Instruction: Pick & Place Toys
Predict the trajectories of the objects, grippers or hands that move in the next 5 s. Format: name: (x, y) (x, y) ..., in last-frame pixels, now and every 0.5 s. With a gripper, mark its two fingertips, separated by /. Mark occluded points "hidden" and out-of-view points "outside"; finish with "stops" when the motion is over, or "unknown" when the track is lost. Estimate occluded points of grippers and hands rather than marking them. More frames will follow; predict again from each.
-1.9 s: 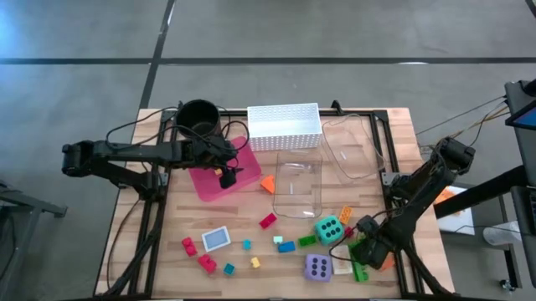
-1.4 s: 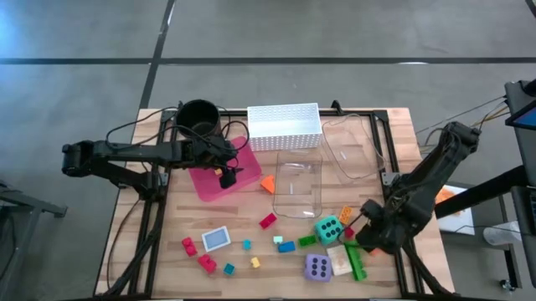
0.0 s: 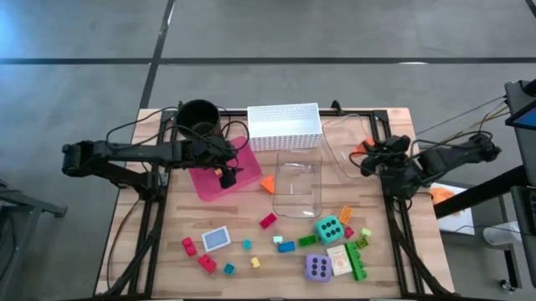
orange stepped toy block: (363, 148) (350, 147) (343, 134) (338, 134) stops
robot's left gripper: (238, 153)/(243, 169) (238, 153)/(243, 169) (238, 153)/(243, 169) (238, 153)/(243, 169) (238, 153)/(243, 169) (240, 152)/(242, 169) (244, 150)/(249, 166) (247, 147)/(254, 161) (254, 167)/(256, 183) (258, 218)/(254, 238) (253, 232)/(251, 251)
robot's right gripper: (363, 142)/(367, 140) (348, 142)/(352, 140) (337, 135)/(341, 133) (331, 134)/(338, 129) (336, 133)/(345, 125) (337, 153)/(342, 143) (329, 191)/(329, 179) (315, 199)/(314, 186) stops

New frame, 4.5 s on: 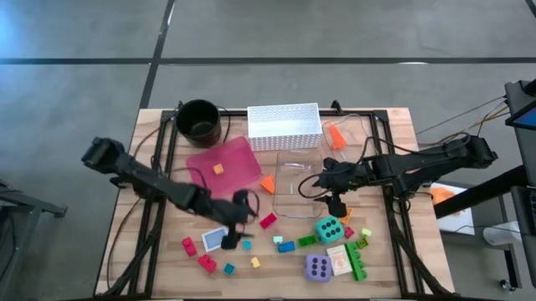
small teal cube block: (247, 244) (247, 244) (247, 244) (247, 244) (247, 244) (247, 242) (241, 198) (236, 168) stops
robot's left gripper: (258, 218)/(254, 238) (253, 232)/(251, 251) (251, 232)/(250, 251) (249, 231)/(247, 249) (248, 235)/(247, 245) (248, 234)/(248, 242) (242, 195)/(243, 204) (233, 155)/(237, 163) (223, 158)/(228, 164) (222, 163)/(228, 172) (233, 163)/(238, 174)

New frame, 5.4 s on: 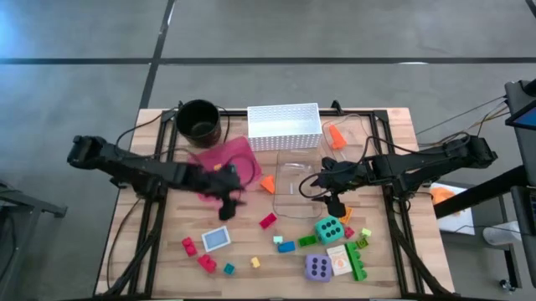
robot's left gripper: (246, 193)/(246, 206) (237, 241)/(233, 256) (241, 264)/(236, 279) (240, 261)/(235, 276) (242, 259)/(237, 274) (246, 252)/(242, 267) (249, 246)/(246, 261) stops
robot's right gripper: (312, 200)/(311, 187) (312, 201)/(311, 188) (302, 206)/(300, 193) (301, 224)/(297, 214) (316, 239)/(314, 223) (346, 253)/(351, 239) (357, 267)/(366, 256) (358, 270)/(368, 262) (354, 272)/(365, 264) stops

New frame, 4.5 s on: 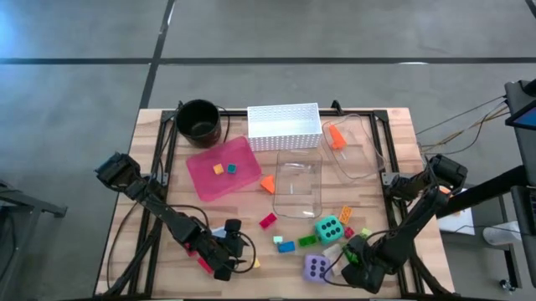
long green toy brick: (355, 261) (355, 261) (355, 261) (355, 261) (355, 261) (355, 261) (355, 261) (357, 248) (360, 199) (358, 154) (353, 153)
robot's left gripper: (249, 246)/(246, 261) (249, 246)/(246, 261) (249, 246)/(246, 261) (249, 246)/(246, 261) (249, 246)/(246, 261) (249, 246)/(246, 261) (249, 246)/(246, 260) (249, 245)/(247, 260) (251, 241)/(249, 256) (254, 235)/(253, 250) (255, 236)/(253, 250)
robot's right gripper: (355, 270)/(363, 264) (356, 270)/(363, 262) (356, 269)/(363, 262) (356, 269)/(363, 262) (356, 269)/(363, 261) (357, 268)/(363, 262) (357, 268)/(363, 261) (360, 259)/(366, 251) (355, 200)/(361, 192) (357, 153)/(365, 147) (344, 149)/(351, 143)

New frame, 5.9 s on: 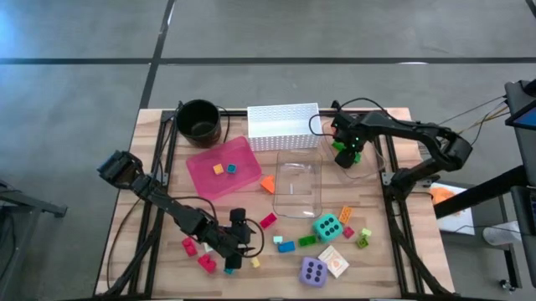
robot's left gripper: (256, 234)/(254, 248) (256, 234)/(254, 249) (255, 234)/(254, 249) (255, 234)/(254, 249) (257, 233)/(256, 248) (257, 233)/(256, 248) (257, 222)/(257, 236) stops

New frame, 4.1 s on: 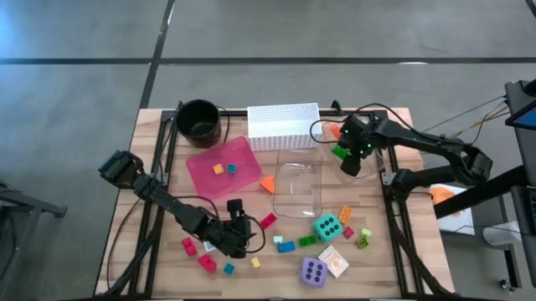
robot's left gripper: (255, 219)/(256, 233) (255, 219)/(256, 233) (255, 219)/(256, 233) (255, 219)/(256, 233) (255, 219)/(256, 233) (255, 219)/(256, 233) (256, 232)/(254, 247) (251, 252)/(251, 267) (247, 256)/(245, 270) (234, 267)/(227, 281) (235, 265)/(229, 279)
robot's right gripper: (346, 163)/(350, 156) (347, 161)/(352, 154) (346, 163)/(353, 151) (342, 152)/(350, 141) (338, 176)/(340, 161) (326, 205)/(324, 188) (319, 220)/(315, 203) stops

